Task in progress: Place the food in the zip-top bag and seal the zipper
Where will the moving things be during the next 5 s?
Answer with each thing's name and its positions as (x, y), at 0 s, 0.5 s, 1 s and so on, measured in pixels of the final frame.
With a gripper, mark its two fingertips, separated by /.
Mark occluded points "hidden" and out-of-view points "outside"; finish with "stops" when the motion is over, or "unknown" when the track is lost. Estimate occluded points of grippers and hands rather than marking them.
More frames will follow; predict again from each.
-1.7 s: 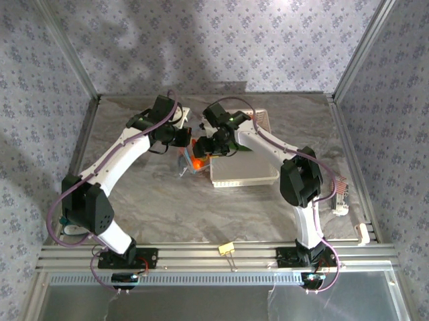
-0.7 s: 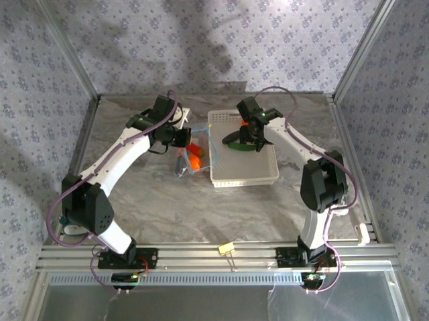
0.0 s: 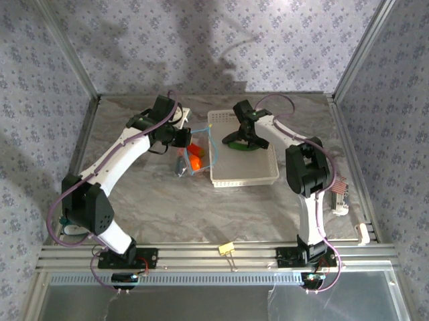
orange fruit: hidden (244, 123) (243, 123) (233, 123) (219, 124) (218, 131) stops
robot's right gripper: (246, 138)/(263, 143) (245, 133)/(262, 139) (248, 134)/(262, 139) (246, 142)/(254, 143) (244, 142)/(249, 142) (238, 144)/(249, 145) (234, 137)/(246, 138) (229, 147)/(241, 147) (226, 151)/(237, 151) (237, 156)/(251, 160) (235, 149)/(248, 156)

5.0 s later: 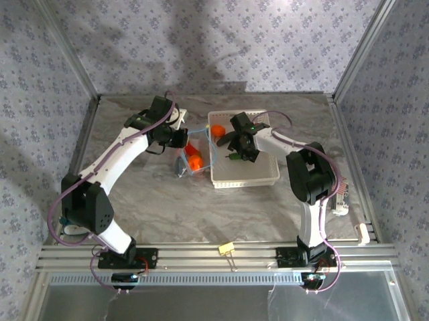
long green pepper: (245, 154) (245, 155) (240, 151) (227, 147) (218, 153) (211, 157) (203, 151) (200, 152) stops
robot's right gripper: (235, 149)/(248, 156) (238, 155)/(246, 159) (239, 156)/(243, 158) (226, 147)/(230, 147) (223, 170)/(227, 170) (210, 159)/(214, 159) (201, 150)/(206, 150) (202, 149)/(211, 149) (238, 131)/(250, 134) (224, 129)/(235, 132) (215, 126)/(230, 128)

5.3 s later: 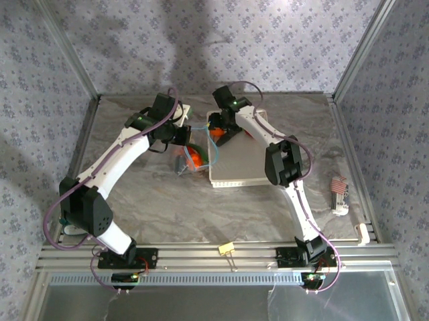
orange fruit: (217, 130) (220, 129) (221, 129) (223, 130) (229, 121) (222, 127) (210, 137) (199, 148) (192, 146) (187, 142) (187, 142)
robot's right gripper: (214, 127)/(229, 128) (214, 130)/(229, 131) (216, 129)/(230, 130) (218, 129)/(228, 130) (224, 119)/(235, 120) (226, 130)/(237, 130) (202, 150)/(212, 148) (195, 151)/(209, 148) (198, 150)/(214, 147) (207, 141)/(223, 140) (231, 141)/(247, 145)

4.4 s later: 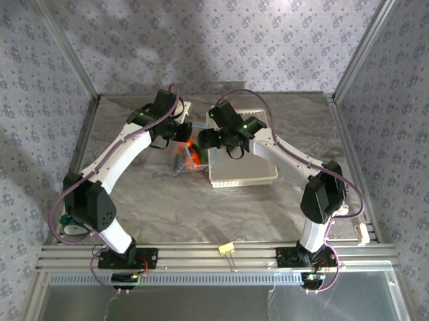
dark purple eggplant: hidden hidden hidden (233, 139) (233, 140) (233, 139) (227, 141) (207, 162) (197, 150) (200, 152) (199, 153)
robot's right gripper: (203, 142)/(220, 140) (232, 142)/(248, 145) (227, 141)/(242, 145) (226, 142)/(241, 145) (230, 145)/(236, 146) (231, 150)/(237, 150) (227, 151)/(232, 151) (209, 176)/(214, 176) (197, 158)/(204, 157) (199, 156)/(208, 155) (211, 150)/(221, 149)

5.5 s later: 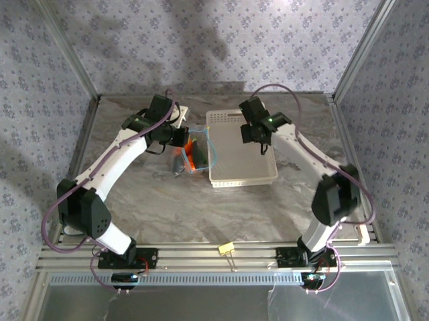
red apple: hidden hidden hidden (251, 126) (247, 127) (243, 129) (241, 129) (240, 128) (239, 127) (224, 141) (201, 160)
robot's right gripper: (249, 134)/(266, 131) (244, 129)/(260, 123) (246, 128)/(262, 123) (243, 127)/(259, 122) (235, 136)/(251, 134) (234, 137)/(251, 135) (233, 133)/(250, 132) (234, 131)/(248, 131) (236, 129)/(250, 128) (214, 153)/(228, 146) (195, 165)/(209, 158)

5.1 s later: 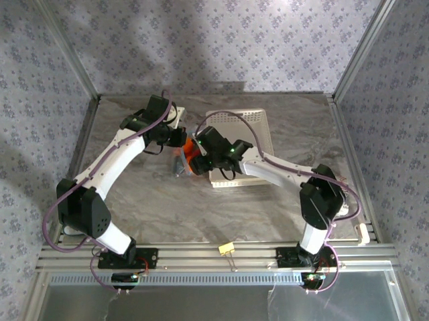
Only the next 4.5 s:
clear zip-top bag with blue zipper: (192, 152) (191, 152) (190, 153) (189, 153) (189, 154) (187, 152) (185, 150) (178, 148) (175, 150) (176, 152)
orange fruit: (188, 144) (188, 144) (188, 143) (188, 143) (188, 142) (186, 146) (183, 150) hidden hidden (171, 157)
red apple: (198, 162) (195, 161) (200, 164) (201, 165) (200, 166) (191, 163) (183, 161) (173, 160) (174, 160) (182, 161)
orange fruit: (192, 163) (191, 164) (191, 165) (191, 165) (191, 165) (191, 166) (191, 168) (176, 170) (168, 172) (170, 173)
robot's left gripper: (182, 139)/(184, 140) (182, 140)/(184, 140) (182, 139)/(183, 139) (182, 139)/(183, 139) (182, 138)/(183, 138) (182, 138)/(183, 138) (169, 137)/(170, 137) (164, 133)/(165, 133) (167, 124)/(167, 124) (163, 125)/(164, 125)
robot's right gripper: (195, 165)/(209, 157) (190, 160)/(206, 152) (190, 161)/(208, 151) (213, 142)/(221, 139) (203, 153)/(214, 149) (205, 148)/(205, 148) (195, 137)/(195, 137) (181, 141)/(181, 141) (177, 137)/(177, 137) (189, 143)/(200, 136)

